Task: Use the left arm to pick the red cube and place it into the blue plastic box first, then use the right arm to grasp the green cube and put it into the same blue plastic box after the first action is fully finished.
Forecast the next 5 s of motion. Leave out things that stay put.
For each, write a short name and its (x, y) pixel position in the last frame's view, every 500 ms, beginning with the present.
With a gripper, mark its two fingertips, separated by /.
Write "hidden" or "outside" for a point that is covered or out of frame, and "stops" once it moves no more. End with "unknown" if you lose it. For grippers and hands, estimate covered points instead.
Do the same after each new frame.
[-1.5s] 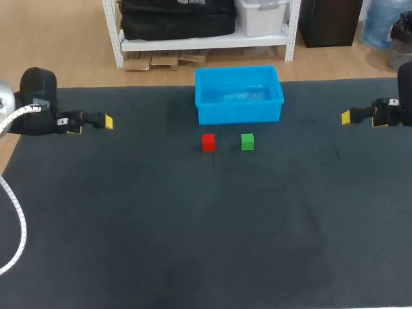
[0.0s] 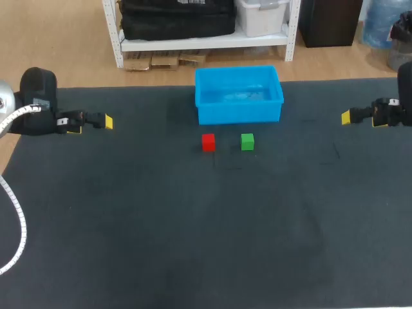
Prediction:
robot's left gripper: (80, 130)/(109, 126) (80, 130)/(109, 126) (82, 127)/(112, 123) (91, 120)/(122, 115) (105, 115)/(138, 110) (121, 111)/(156, 107) (137, 106)/(173, 101) (152, 104)/(189, 101) (164, 98)/(201, 97) (171, 100)/(208, 100) (176, 102)/(212, 102)

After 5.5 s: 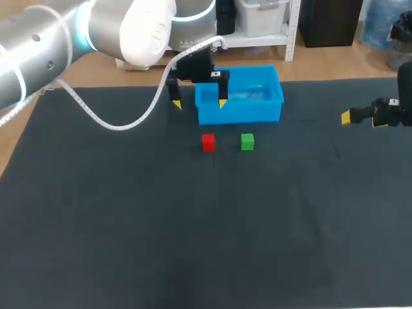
robot's left gripper: (181, 106)/(217, 106) (184, 112)/(220, 112) (184, 121)/(219, 121) (186, 126)/(221, 125) (187, 133)/(221, 132) (186, 141)/(220, 140) (186, 144)/(219, 142) (186, 144)/(220, 142) (187, 144)/(220, 143) (198, 144)/(210, 144) (199, 140)/(210, 140)

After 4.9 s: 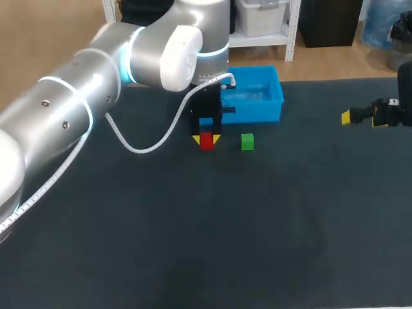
red cube: (207, 141) (206, 129) (203, 118) (197, 103) (198, 89) (199, 75) (202, 61) (208, 51) (216, 48) (218, 53) (214, 65)
robot's left gripper: (199, 142)/(210, 142) (198, 132)/(209, 132) (196, 119)/(208, 120) (190, 104)/(202, 105) (191, 91)/(202, 91) (192, 76)/(204, 77) (196, 62)/(208, 64) (202, 51)/(214, 52) (211, 48)/(222, 49) (213, 54)/(225, 55) (210, 66)/(221, 66)

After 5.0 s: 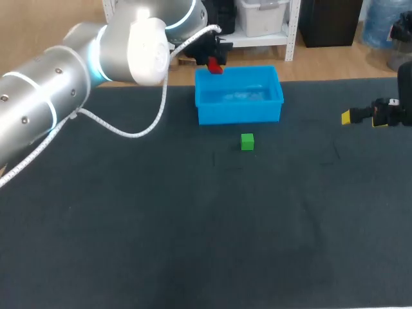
red cube: (214, 65) (218, 68) (218, 75) (216, 86) hidden hidden hidden hidden hidden hidden hidden
robot's left gripper: (210, 66)/(221, 66) (213, 69)/(223, 69) (213, 76)/(223, 76) (210, 83)/(223, 83) (202, 81)/(232, 80) (203, 66)/(234, 65) (199, 55)/(231, 55) (191, 45)/(222, 47) (181, 47)/(213, 51) (172, 51)/(202, 58) (166, 59)/(196, 68)

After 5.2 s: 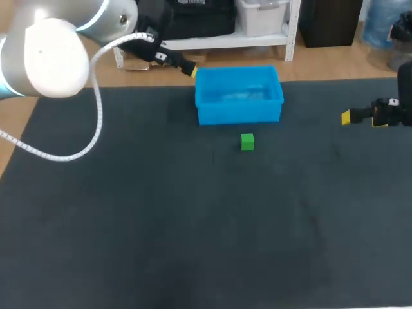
robot's left gripper: (163, 63)/(192, 74) (151, 78)/(176, 93) (139, 86)/(163, 103) (135, 88)/(158, 105) stops
robot's right gripper: (344, 122)/(373, 124) (344, 122)/(373, 124) (344, 122)/(373, 124) (344, 122)/(373, 124) (344, 122)/(373, 124) (327, 118)/(357, 121) (311, 115)/(342, 117) (302, 104)/(334, 106) (274, 103)/(307, 106) (256, 105)/(291, 107) (249, 103)/(285, 104)

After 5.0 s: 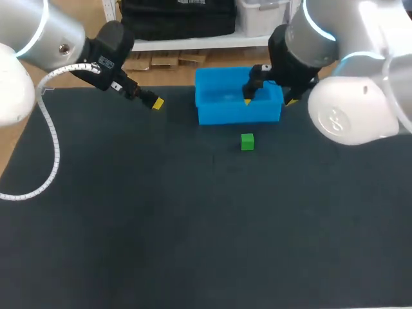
robot's right gripper: (249, 103)/(285, 104) (244, 102)/(281, 102) (240, 104)/(277, 102) (235, 107)/(272, 104) (233, 112)/(268, 109) (233, 118)/(268, 115) (230, 125)/(266, 123) (234, 135)/(269, 134) (233, 137)/(267, 134) (231, 139)/(266, 135) (232, 141)/(265, 137)

